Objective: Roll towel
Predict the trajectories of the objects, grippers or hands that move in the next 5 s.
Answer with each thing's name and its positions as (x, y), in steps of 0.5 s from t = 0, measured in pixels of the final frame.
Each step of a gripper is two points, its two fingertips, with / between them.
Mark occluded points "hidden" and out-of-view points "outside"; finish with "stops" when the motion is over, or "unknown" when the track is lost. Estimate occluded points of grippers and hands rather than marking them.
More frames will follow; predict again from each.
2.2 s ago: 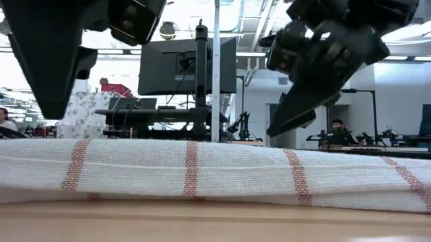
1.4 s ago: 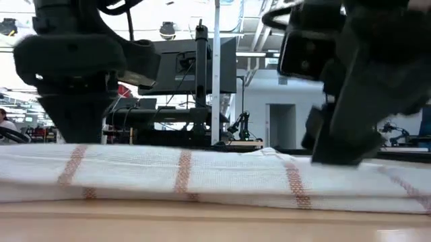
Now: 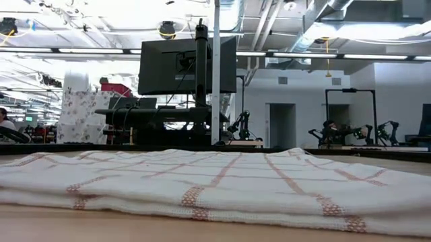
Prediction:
white towel with red stripes: (215, 183) (215, 183) (215, 183) (215, 183) (215, 183) (215, 183) (215, 183) (215, 183) (215, 183) (215, 188) (215, 165)
robot's right gripper: outside outside outside/(353, 17) outside/(352, 6) outside/(360, 110) outside/(387, 190) outside/(385, 206) outside/(381, 211) outside/(399, 226) outside outside

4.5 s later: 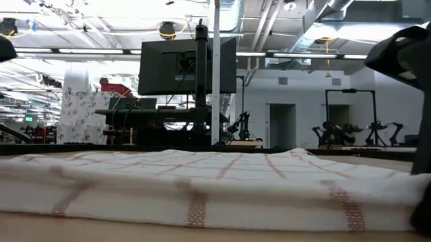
white towel with red stripes: (215, 188) (215, 165) (215, 139) (215, 148) (215, 164) (215, 175) (215, 182) (215, 182) (218, 178) stops
robot's left gripper: outside outside outside outside outside (18, 144)/(2, 146) (54, 90)/(36, 90) (23, 99)/outside outside (97, 32)/(88, 20) outside
robot's right gripper: outside outside outside outside outside (429, 172)/(417, 177) (401, 35)/(384, 77) (424, 97)/(387, 129) (406, 185)/(375, 179) outside/(338, 23) outside

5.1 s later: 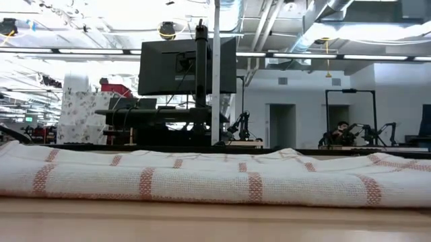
white towel with red stripes: (219, 177) (219, 177) (219, 177) (219, 177) (219, 177) (218, 172) (216, 167) (215, 163) (215, 165) (215, 167) (215, 169)
robot's left gripper: outside outside outside outside outside outside outside outside outside outside (9, 140)/(3, 140)
robot's right gripper: outside (402, 121)/(350, 109) (398, 150)/(344, 124) outside/(374, 154) (407, 214)/(352, 168) (416, 230)/(394, 214) outside outside (422, 124)/(422, 124) (358, 151)/(358, 151) (344, 152)/(345, 165)

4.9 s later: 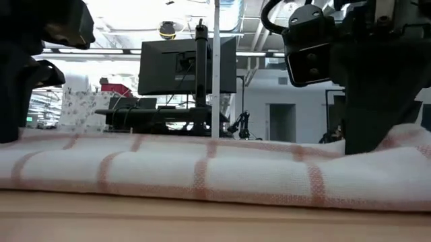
robot's left gripper: (6, 140)/(4, 140) (48, 99)/(38, 99) outside (29, 153)/(14, 155) (85, 64)/(77, 55) outside (8, 59)/outside outside (14, 164)/outside (18, 163)/outside (25, 167)/outside
robot's right gripper: (354, 157)/(354, 164) (327, 95)/(327, 127) outside/(310, 49) (391, 194)/(368, 197) (370, 22)/(353, 55) outside (430, 108)/(358, 104) (405, 150)/(351, 129) outside/(373, 134) (407, 216)/(353, 169) (389, 208)/(351, 171)

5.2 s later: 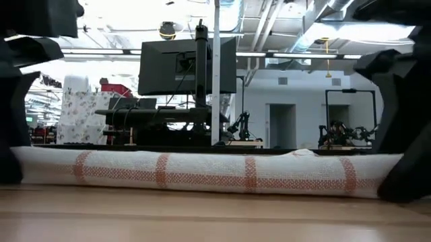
white towel with red stripes: (213, 172) (215, 163) (215, 149) (212, 155) (200, 156) (183, 151) (176, 151) (176, 154) (175, 156) (174, 157) (169, 160)
robot's left gripper: (11, 184)/(5, 188) outside outside outside (10, 143)/(1, 142) (16, 128)/(5, 128) (53, 125)/(44, 127) (88, 79)/(82, 82) (86, 59)/(79, 47) (72, 110)/(63, 105) (51, 158)/(41, 163)
robot's right gripper: (391, 211)/(375, 196) outside outside (381, 154)/(381, 154) (338, 159)/(336, 163) (298, 134)/(300, 139) (293, 139)/(297, 148) (277, 112)/(283, 130) (287, 62)/(281, 90) (279, 86)/(266, 104) (267, 185)/(260, 177)

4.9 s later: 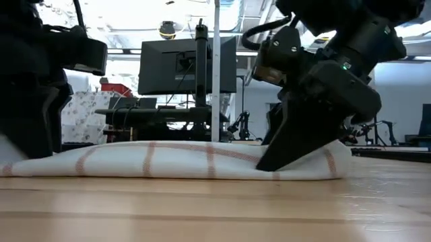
white towel with red stripes: (168, 160) (170, 159) (170, 159) (170, 159) (170, 159) (171, 159) (177, 160) (181, 160) (184, 161) (189, 162) (189, 159)
robot's left gripper: (52, 158)/(43, 163) (71, 98)/(59, 99) (96, 47)/(80, 32) (26, 95)/outside (28, 149)/outside (44, 147)/(11, 167) (46, 146)/(13, 167) (46, 147)/(13, 168) (53, 175)/(49, 178) outside (37, 110)/(37, 110)
robot's right gripper: (267, 180)/(259, 174) (244, 58)/(242, 80) (299, 30)/(275, 49) (311, 135)/(287, 127) (299, 150)/(281, 137) (294, 189)/(278, 165) (302, 157)/(282, 143) (308, 192)/(288, 167) (313, 196)/(302, 185) (365, 168)/(363, 169) (334, 120)/(334, 121)

